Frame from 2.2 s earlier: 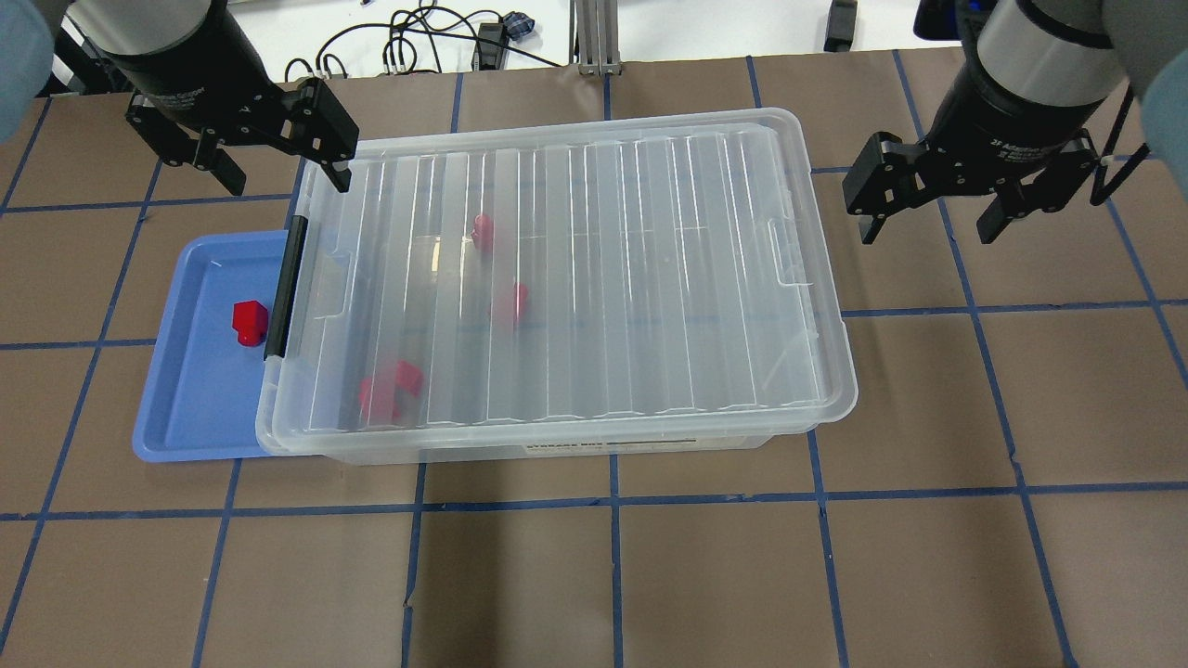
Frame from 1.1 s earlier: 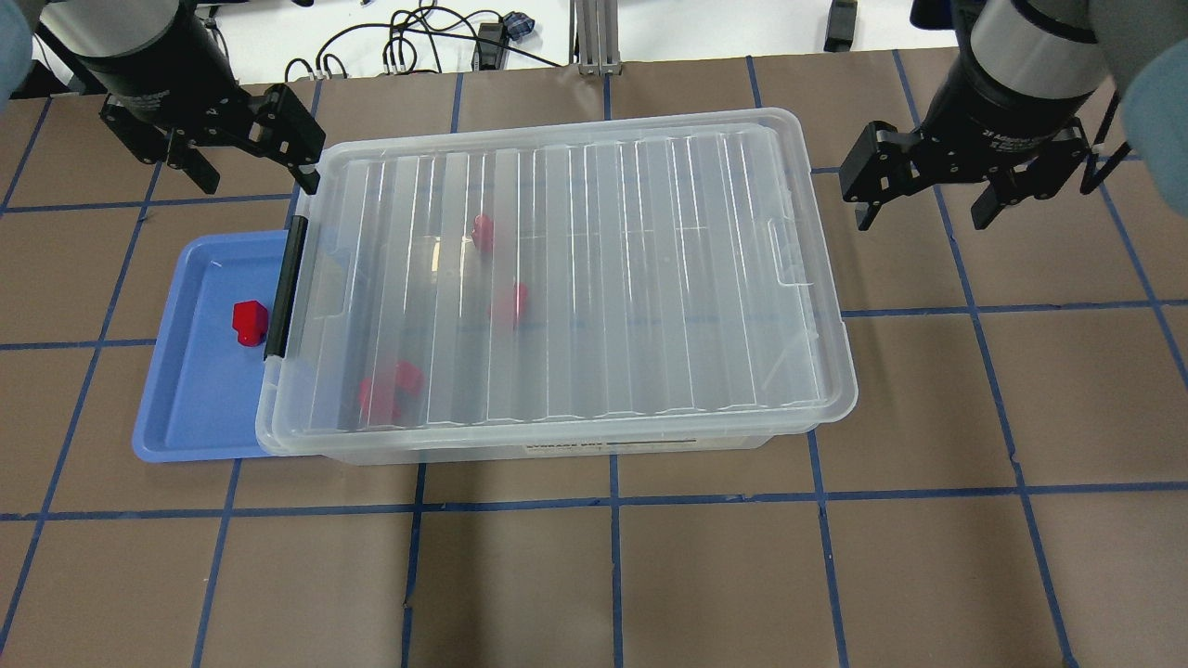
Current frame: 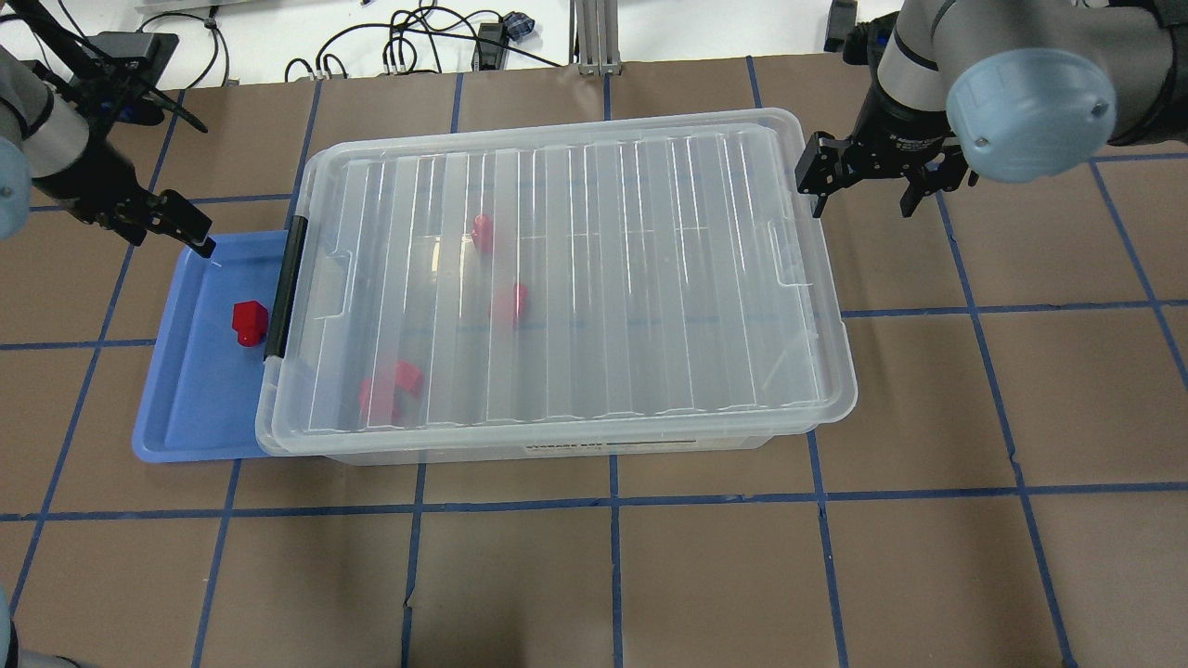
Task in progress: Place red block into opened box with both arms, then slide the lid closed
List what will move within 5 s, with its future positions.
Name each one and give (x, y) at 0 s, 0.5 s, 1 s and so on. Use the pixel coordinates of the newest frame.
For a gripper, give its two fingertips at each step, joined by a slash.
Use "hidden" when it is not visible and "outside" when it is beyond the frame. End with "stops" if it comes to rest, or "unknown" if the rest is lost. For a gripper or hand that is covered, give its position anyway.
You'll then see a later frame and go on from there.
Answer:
red block: (249, 323) (249, 323) (249, 323) (249, 324) (234, 311) (214, 280) (218, 237) (299, 193) (343, 227) (362, 255) (372, 272)
clear ribbed plastic lid: (555, 278) (555, 278) (555, 278) (555, 278) (581, 276) (621, 272) (662, 268) (693, 265) stops
robot's left gripper: (145, 240)/(209, 251) (191, 285)/(250, 295) (208, 310)/(266, 314) (221, 333)/(275, 330) (234, 326)/(256, 324) (214, 295)/(238, 294) (209, 239)/(235, 239) (303, 200)/(331, 200) (344, 236)/(371, 236) (362, 266)/(388, 265) (369, 279)/(395, 279)
robot's right gripper: (819, 211)/(901, 211) (809, 219)/(888, 219) (800, 227)/(878, 228) (800, 234)/(878, 234) (817, 228)/(894, 225) (868, 219)/(947, 216) (905, 215)/(983, 207) (939, 209)/(1017, 199) (953, 203)/(1030, 190) (949, 206)/(1026, 194) (938, 217)/(1012, 206)

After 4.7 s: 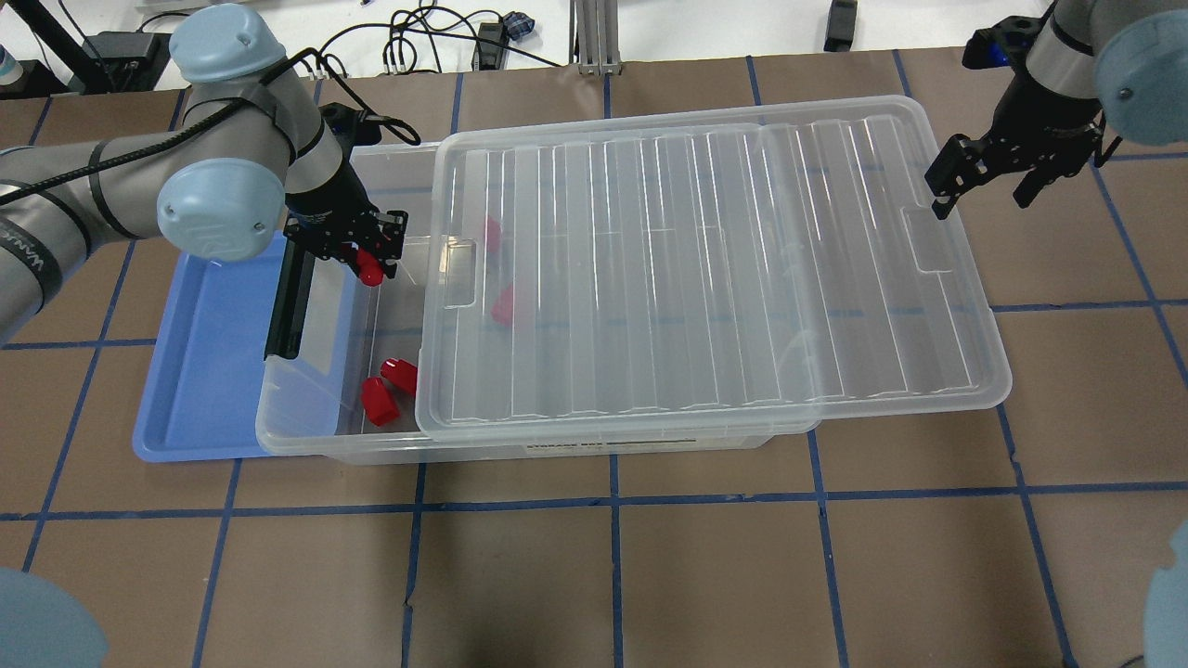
red block: (368, 265) (374, 275) (384, 280) (393, 284) (404, 292) (414, 304) (421, 307) stops
clear ribbed plastic lid: (698, 265) (701, 265) (714, 264) (729, 263) stops
robot's left gripper: (366, 273)/(391, 273) (371, 282)/(397, 281) (377, 287)/(402, 286) (382, 287)/(406, 286) (404, 294)/(428, 293) (411, 313)/(436, 312) (380, 271)/(442, 267) (359, 240)/(429, 236) (311, 201)/(393, 196) (270, 185)/(362, 181) (254, 193)/(351, 190)
robot's right gripper: (941, 212)/(1016, 201) (941, 217)/(1014, 206) (959, 217)/(1033, 202) (978, 216)/(1052, 199) (985, 204)/(1062, 188) (1010, 174)/(1099, 161) (1029, 163)/(1123, 150) (1030, 175)/(1124, 162) (1026, 183)/(1119, 171) (1041, 216)/(1132, 203) (1029, 239)/(1117, 227)

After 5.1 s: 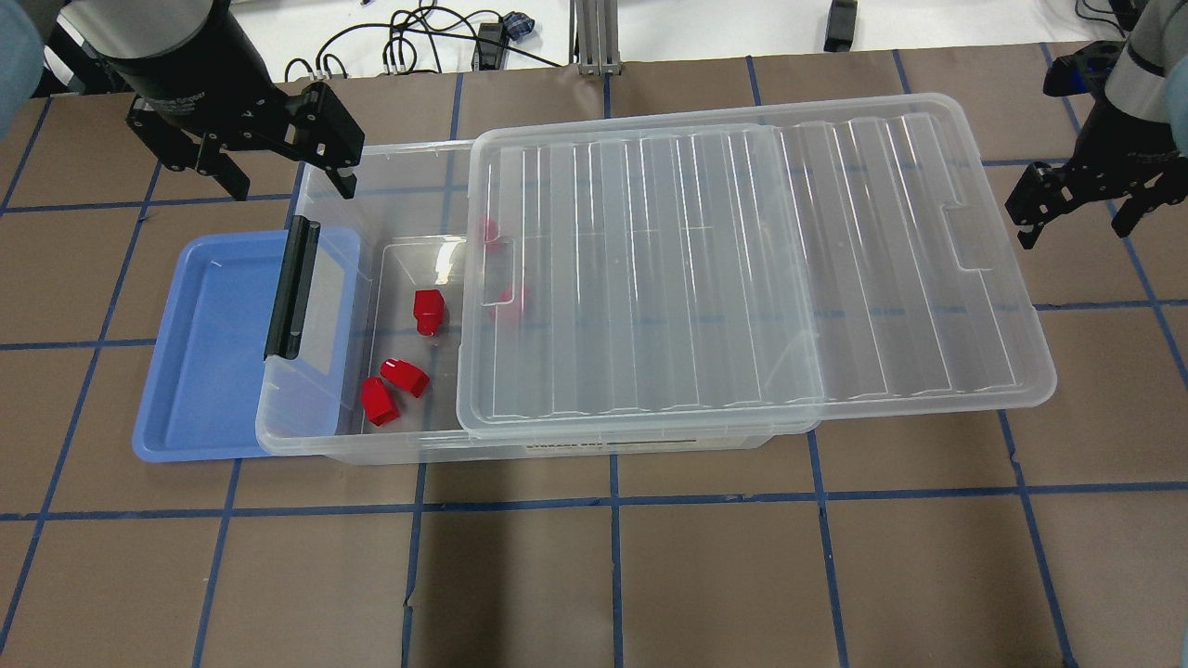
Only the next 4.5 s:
clear ribbed plastic lid: (737, 262) (737, 262) (705, 264) (669, 267) (612, 272) (575, 276) (561, 276) stops
robot's right gripper: (1027, 241)/(1115, 230) (1016, 248)/(1104, 241) (997, 251)/(1084, 251) (948, 252)/(1034, 256) (880, 252)/(964, 259) (849, 256)/(931, 264) (837, 257)/(919, 265) (850, 226)/(935, 232) (869, 198)/(968, 206) (860, 216)/(964, 224)

